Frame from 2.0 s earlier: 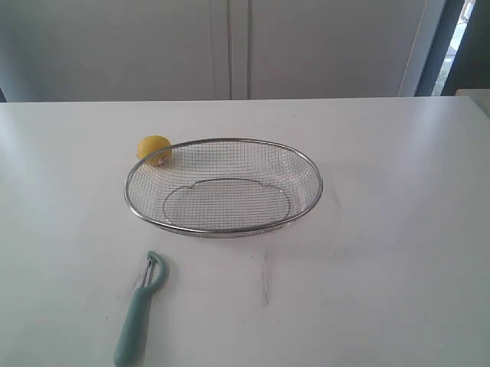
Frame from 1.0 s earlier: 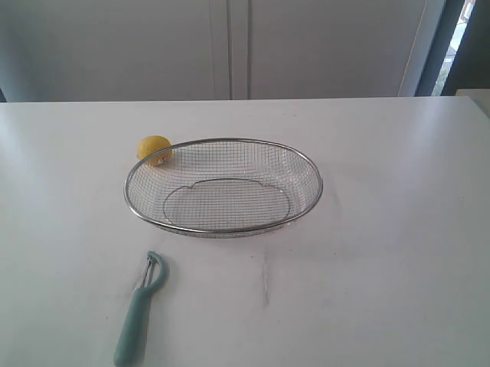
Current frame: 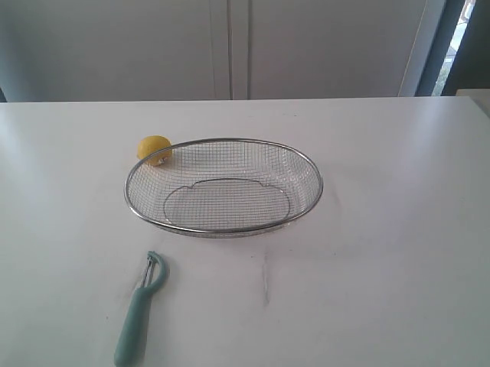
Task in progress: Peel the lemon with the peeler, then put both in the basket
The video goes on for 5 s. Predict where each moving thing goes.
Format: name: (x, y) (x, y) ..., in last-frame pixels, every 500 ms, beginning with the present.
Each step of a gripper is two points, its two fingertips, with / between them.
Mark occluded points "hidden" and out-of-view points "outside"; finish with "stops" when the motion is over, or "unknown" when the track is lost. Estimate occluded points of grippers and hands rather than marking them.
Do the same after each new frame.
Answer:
robot's right gripper: outside outside outside outside outside outside outside (484, 245)/(484, 245) (386, 228)/(387, 228) (296, 238)/(296, 238) (192, 282)/(192, 282)

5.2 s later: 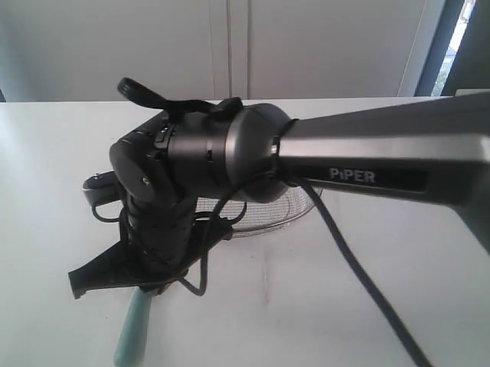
teal-handled peeler: (141, 307) (141, 307) (141, 307) (141, 307) (141, 307) (141, 307) (141, 307) (141, 308) (140, 300) (136, 284) (130, 256)
robot's right gripper: (162, 286)/(163, 286) (123, 275)/(123, 274) (118, 271)/(118, 271) (129, 285)/(129, 285) (134, 308)/(135, 308) (120, 311)/(145, 312) (123, 322)/(153, 322) (127, 326)/(149, 326) (128, 323)/(150, 323) (124, 298)/(147, 297) (113, 274)/(138, 270)

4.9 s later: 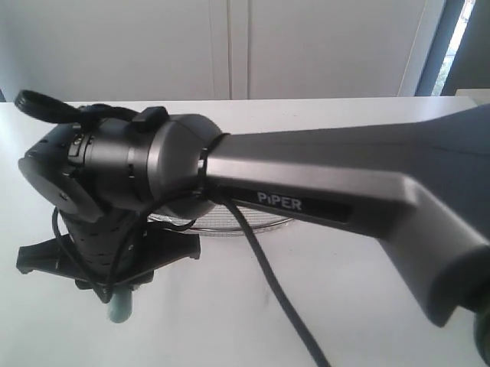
teal-handled peeler: (131, 262) (125, 232) (125, 229) (147, 181) (207, 164) (268, 150) (327, 145) (359, 142) (359, 142) (355, 139) (345, 131)
robot's right gripper: (116, 280)/(141, 277) (109, 253)/(135, 245) (114, 256)/(138, 243) (148, 202)/(172, 194) (198, 169)/(220, 166) (258, 165)/(278, 165) (321, 157)/(342, 159) (353, 154)/(374, 154) (353, 154)/(375, 154) (347, 154)/(368, 154) (337, 144)/(357, 145)

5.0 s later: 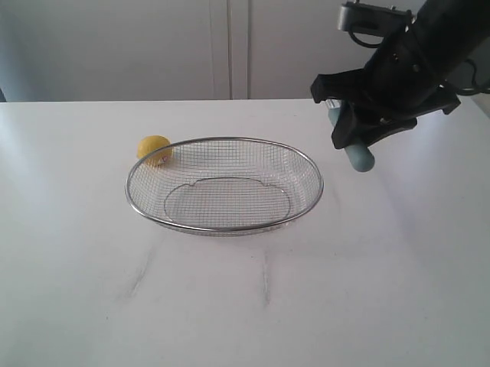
teal-handled peeler: (345, 131) (334, 133) (322, 147) (318, 152) (317, 151) (315, 150) stops
robot's right gripper: (337, 144)/(357, 145) (325, 143)/(344, 145) (314, 154)/(332, 157) (311, 165)/(328, 167) (310, 163)/(327, 165) (309, 160)/(326, 162) (305, 159)/(322, 162) stops

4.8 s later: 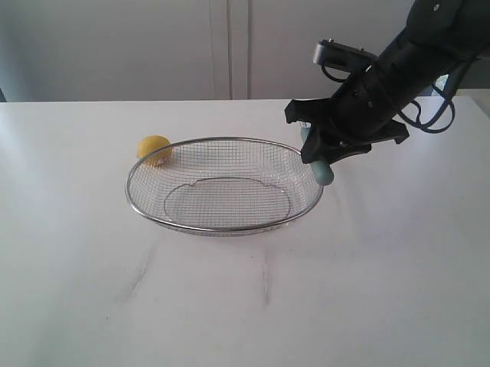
robot's left gripper: outside outside outside outside outside outside (29, 189)/(32, 189) (58, 165)/(60, 165) (85, 146)/(87, 147) (128, 130)/(130, 130) (149, 128)/(151, 129)

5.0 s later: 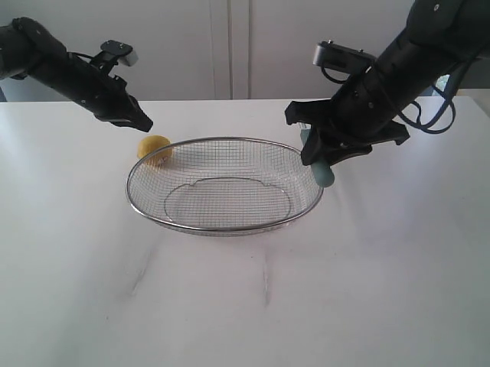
teal-handled peeler: (312, 148) (312, 148) (312, 147) (312, 145) (312, 144) (312, 143) (312, 141) (311, 141) (311, 143) (305, 143) (294, 140)
yellow lemon: (155, 151) (155, 151) (155, 151) (155, 151) (152, 146) (145, 138) (138, 129) (139, 117) (149, 102) (173, 91) (194, 80)
robot's left gripper: (149, 128)/(151, 128) (138, 116)/(163, 126) (139, 125)/(164, 135) (145, 131)/(170, 140) (149, 140)/(172, 149) (150, 141)/(170, 149) (144, 138)/(165, 147) (129, 111)/(151, 115) (140, 95)/(157, 93) (174, 87)/(189, 86) (195, 78)/(204, 82)
robot's right gripper: (305, 161)/(322, 163) (305, 160)/(322, 163) (305, 160)/(322, 162) (305, 158)/(321, 160) (305, 156)/(321, 159) (305, 156)/(321, 159) (304, 155)/(321, 158) (304, 154)/(321, 156) (304, 153)/(321, 155) (297, 157)/(313, 159) (288, 155)/(302, 158)

